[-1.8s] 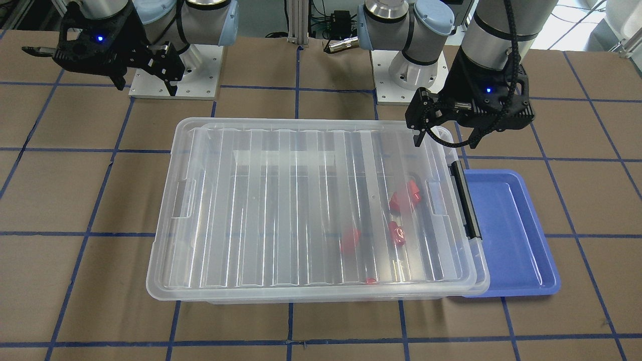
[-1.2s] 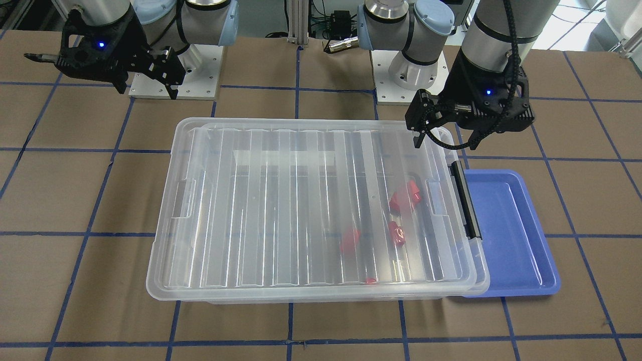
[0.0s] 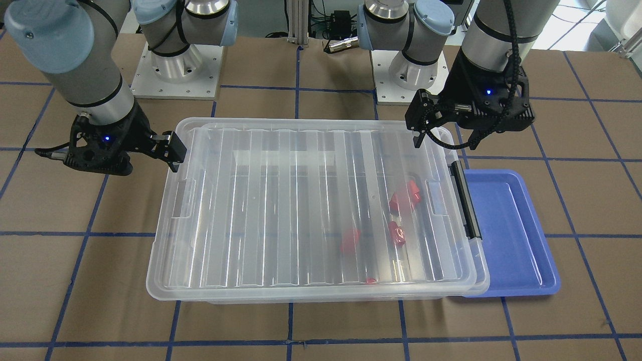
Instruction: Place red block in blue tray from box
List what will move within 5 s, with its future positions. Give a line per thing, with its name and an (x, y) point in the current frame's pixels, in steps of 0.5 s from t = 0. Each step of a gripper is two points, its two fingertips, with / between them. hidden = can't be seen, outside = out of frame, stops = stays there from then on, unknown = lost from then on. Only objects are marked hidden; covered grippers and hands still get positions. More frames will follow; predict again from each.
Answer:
clear plastic box lid: (312, 208) (312, 208) (312, 208) (303, 208) (292, 208) (274, 207) (240, 206) (214, 206) (208, 206) (202, 206) (202, 206)
robot's left gripper: (468, 147)/(418, 145) (467, 148)/(417, 146) (467, 148)/(417, 147) (467, 149)/(417, 147) (467, 149)/(417, 147) (467, 149)/(417, 147) (466, 151)/(416, 149) (468, 149)/(417, 147) (482, 150)/(428, 148) (445, 193)/(400, 193) (424, 215)/(384, 216)
robot's right gripper: (175, 167)/(130, 162) (177, 181)/(133, 176) (179, 189)/(135, 184) (177, 192)/(134, 187) (160, 196)/(117, 189) (131, 196)/(86, 191) (97, 194)/(50, 191) (75, 190)/(28, 188) (66, 191)/(17, 189) (61, 191)/(11, 189) (44, 163)/outside

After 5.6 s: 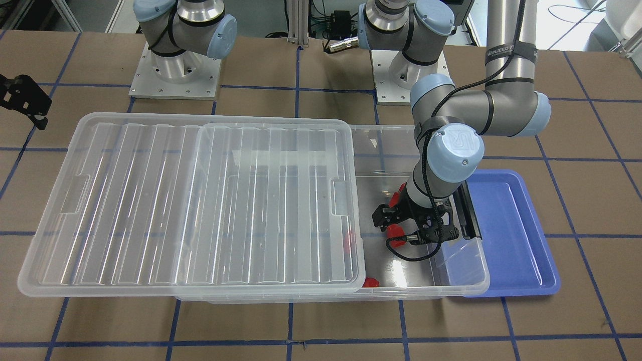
red block: (396, 235) (397, 237) (399, 239) (403, 233) (432, 220) (494, 210) (508, 217) (503, 232) (500, 244) stops
robot's left gripper: (419, 222)/(383, 228) (412, 228)/(379, 235) (402, 234)/(388, 238) (406, 238)/(392, 241) (421, 208)/(406, 211) (492, 200)/(476, 203) (530, 216)/(517, 215) (512, 238)/(499, 236) (535, 215)/(503, 212) (549, 182)/(507, 179) (498, 146)/(449, 146)
robot's right gripper: (42, 126)/outside (44, 126)/outside (45, 128)/outside (45, 129)/outside (49, 128)/outside (53, 130)/outside (65, 136)/(12, 133) (67, 151)/(16, 147) (56, 161)/(3, 160) (32, 170)/outside (40, 179)/outside

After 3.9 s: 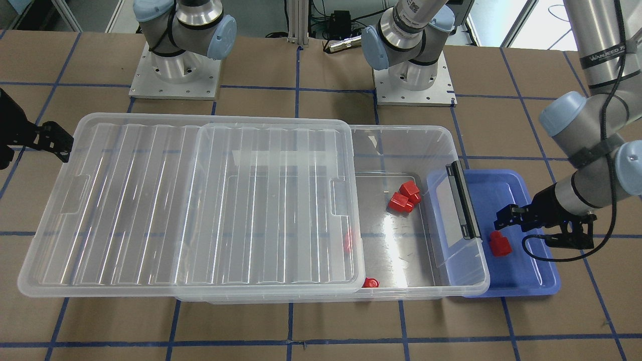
clear plastic box lid: (202, 206) (202, 206) (202, 206) (202, 206) (219, 207) (239, 209) (263, 209) (283, 208) (299, 208) (314, 208) (314, 208)
robot's left gripper: (527, 222)/(499, 220) (554, 188)/(515, 185) (508, 152)/(460, 151) (479, 124)/(427, 123) (472, 113)/(419, 109) (470, 116)/(419, 114) stops
robot's right gripper: (61, 159)/(9, 158) (34, 167)/outside (36, 177)/outside (51, 182)/(4, 177) (59, 183)/(12, 178) (89, 187)/(42, 181) (127, 191)/(82, 182) (158, 191)/(114, 182) (162, 190)/(118, 181) (151, 158)/(105, 148) (162, 131)/(115, 122)

